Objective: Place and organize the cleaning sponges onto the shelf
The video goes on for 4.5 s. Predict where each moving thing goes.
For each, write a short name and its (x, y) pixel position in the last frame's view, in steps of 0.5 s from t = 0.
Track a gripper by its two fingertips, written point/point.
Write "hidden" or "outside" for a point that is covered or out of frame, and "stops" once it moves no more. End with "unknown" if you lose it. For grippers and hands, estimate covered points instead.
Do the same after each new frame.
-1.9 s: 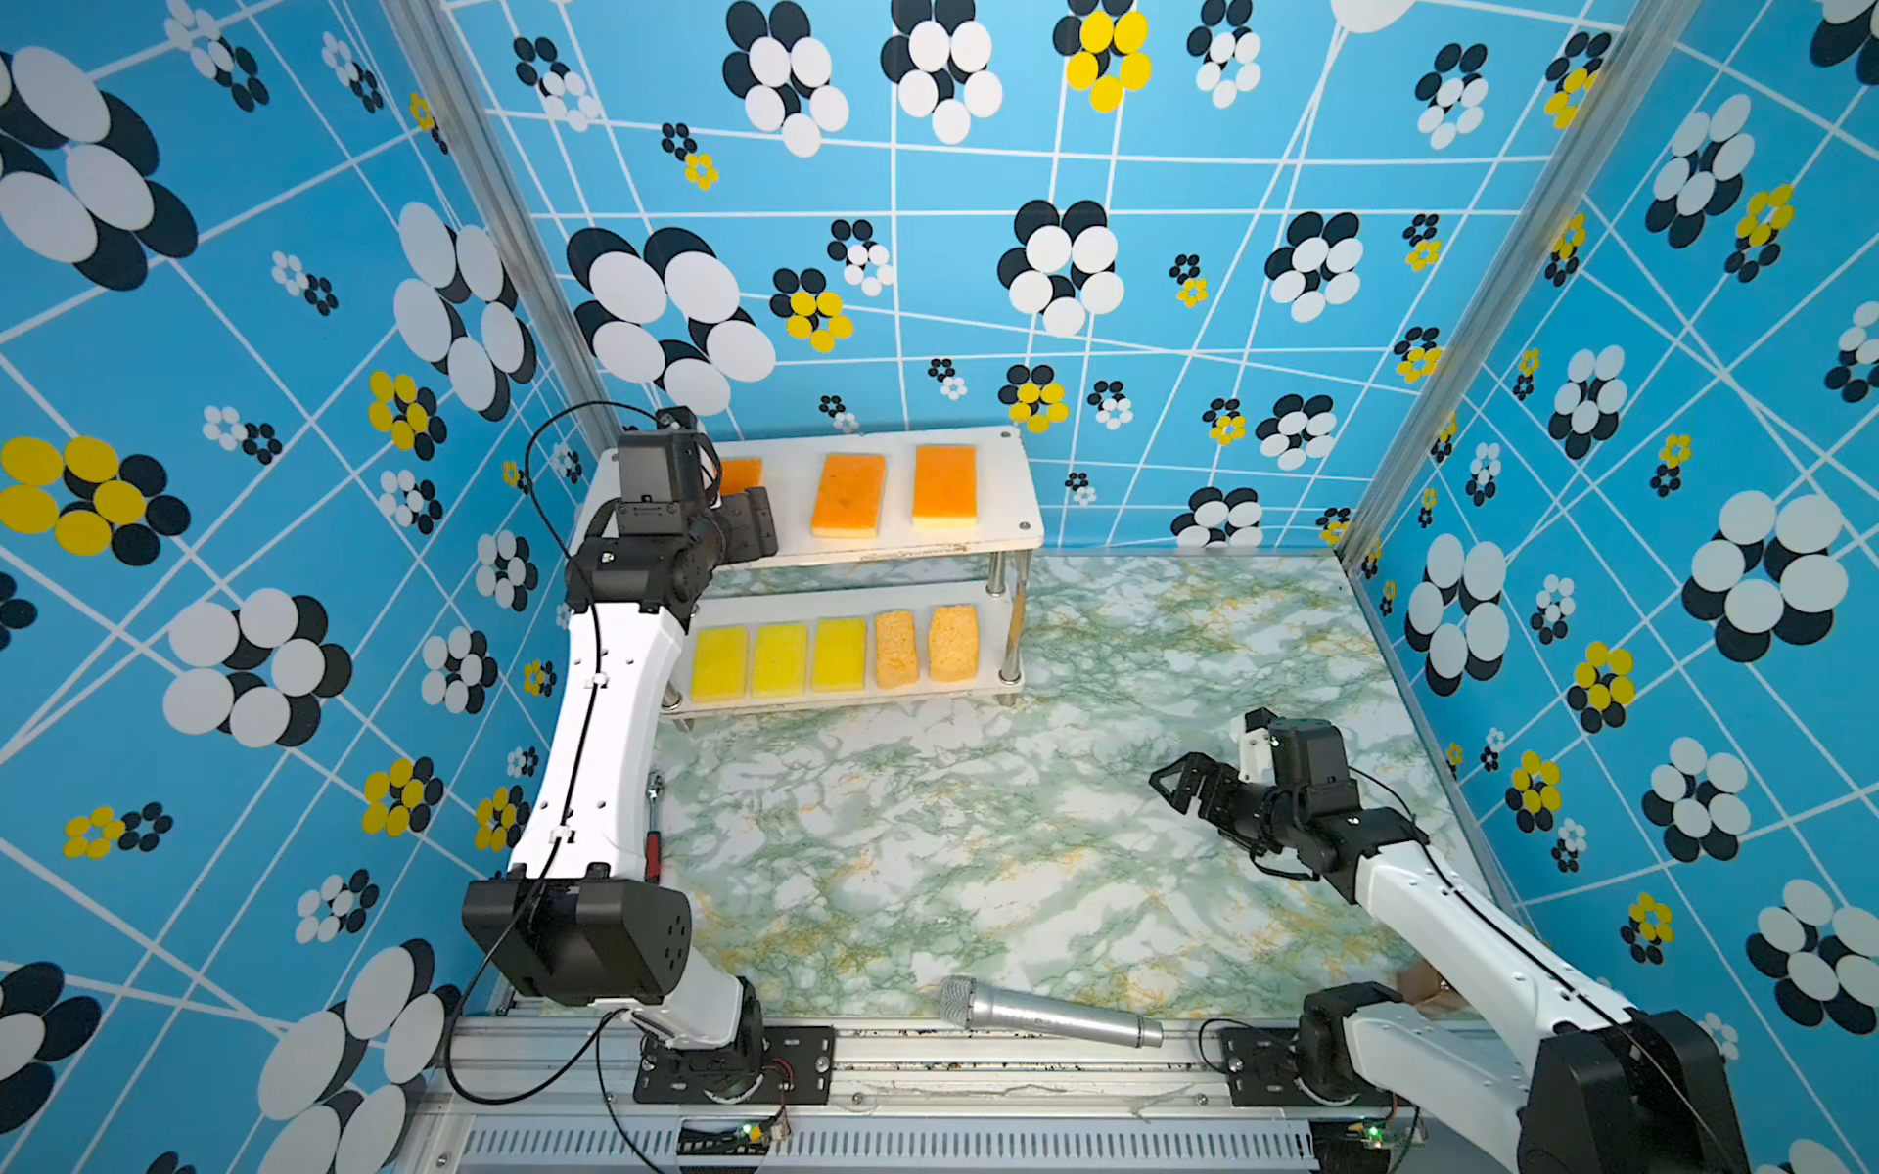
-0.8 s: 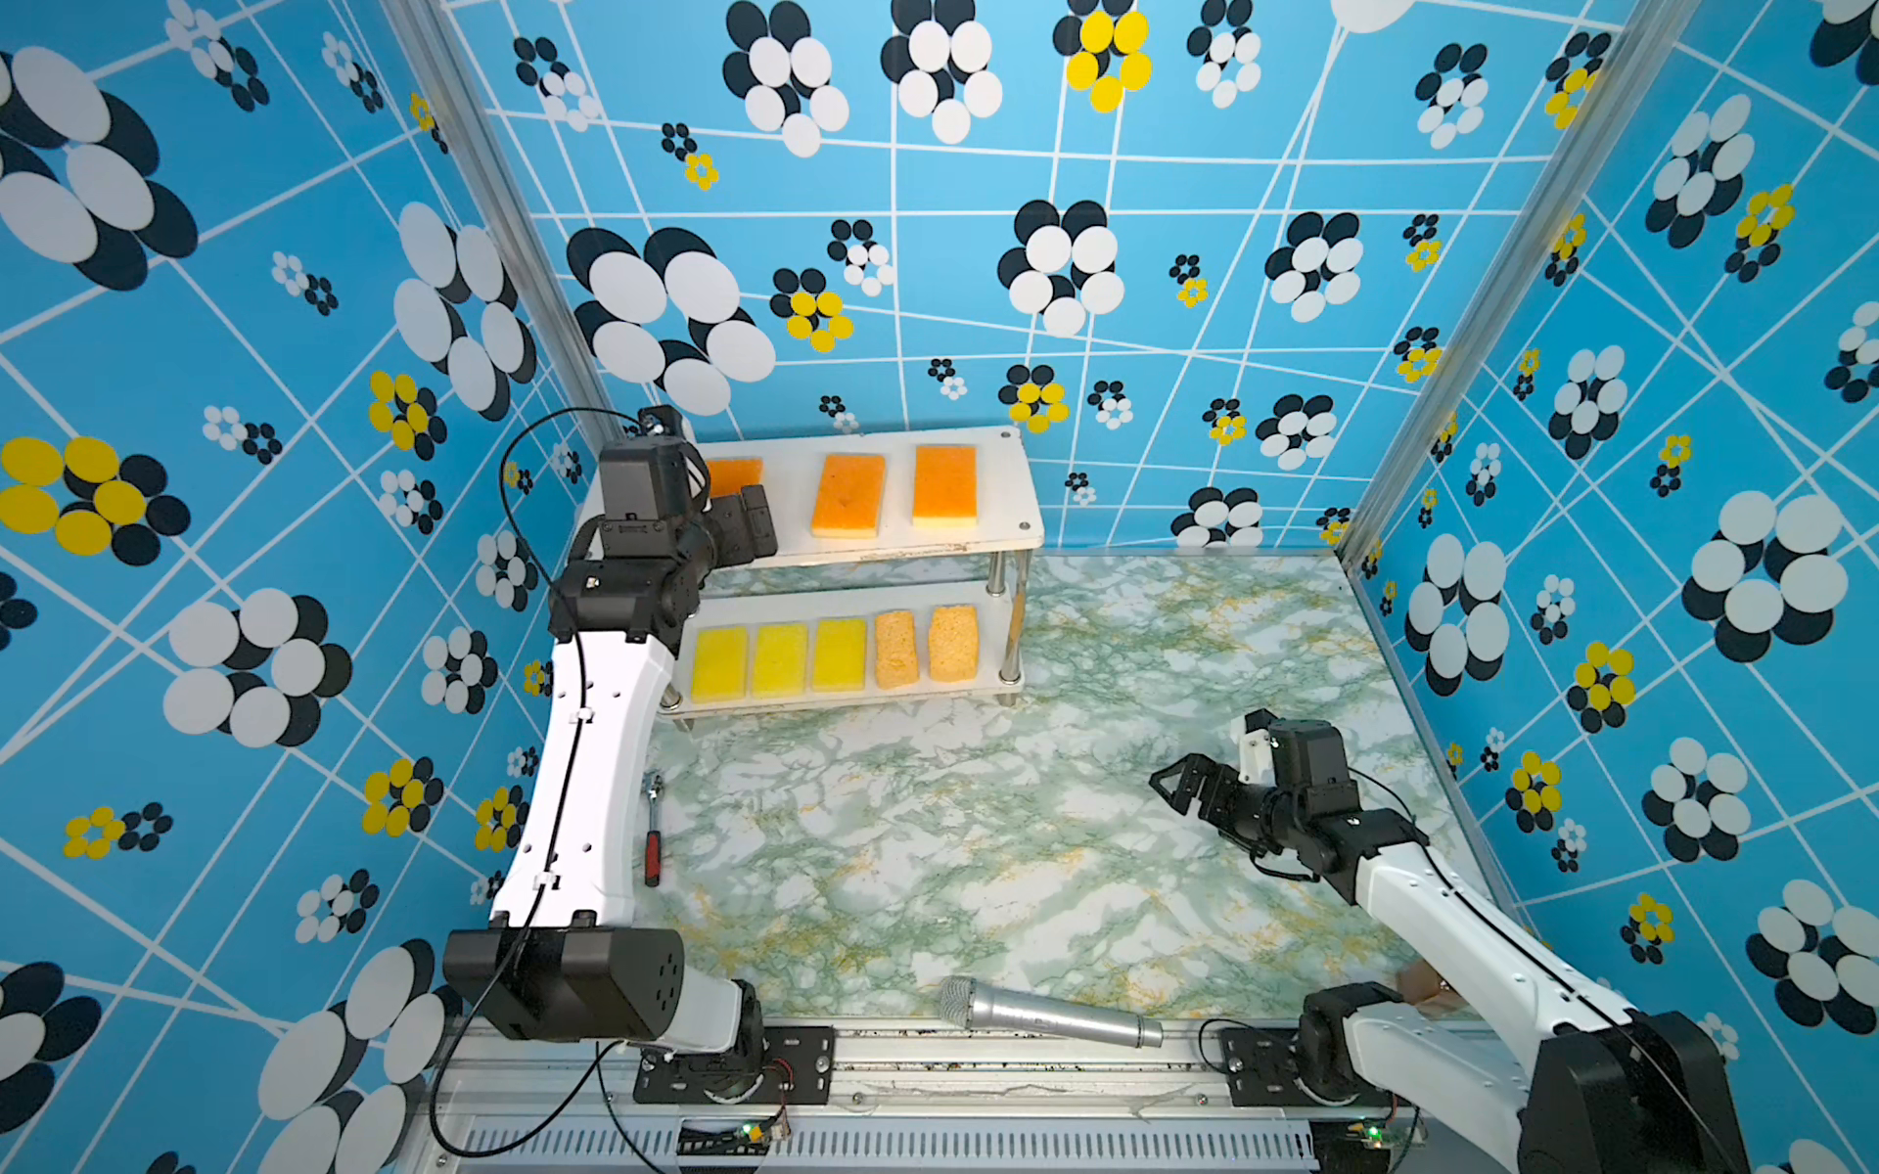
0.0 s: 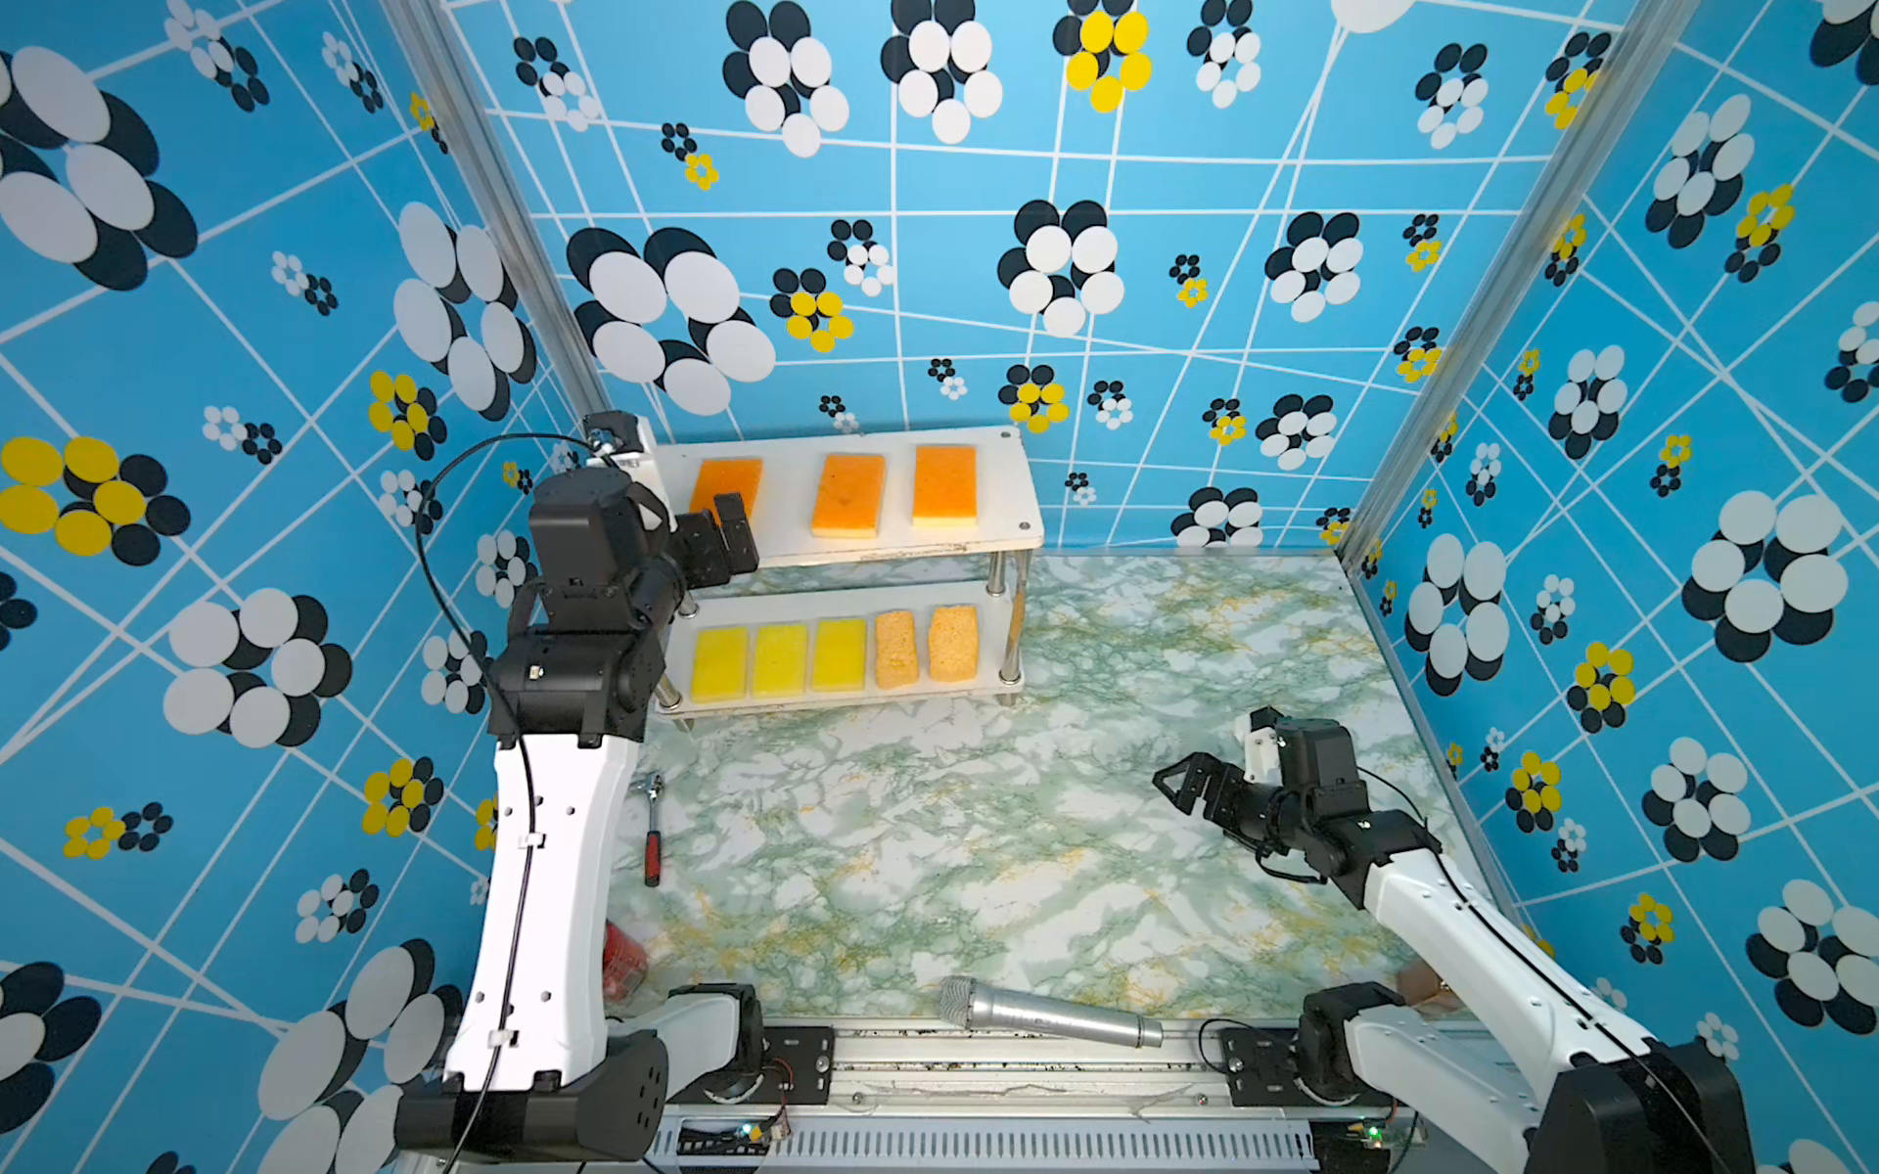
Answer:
robot's left gripper: (640, 514)/(739, 499) (625, 553)/(728, 540) (664, 622)/(756, 612) (673, 664)/(763, 657) (705, 697)/(786, 693) (732, 713)/(806, 713) (752, 709)/(820, 711) stops
robot's right gripper: (1156, 779)/(1208, 810) (1166, 733)/(1223, 758) (1185, 698)/(1252, 707) (1235, 666)/(1307, 679) (1225, 703)/(1296, 714) stops

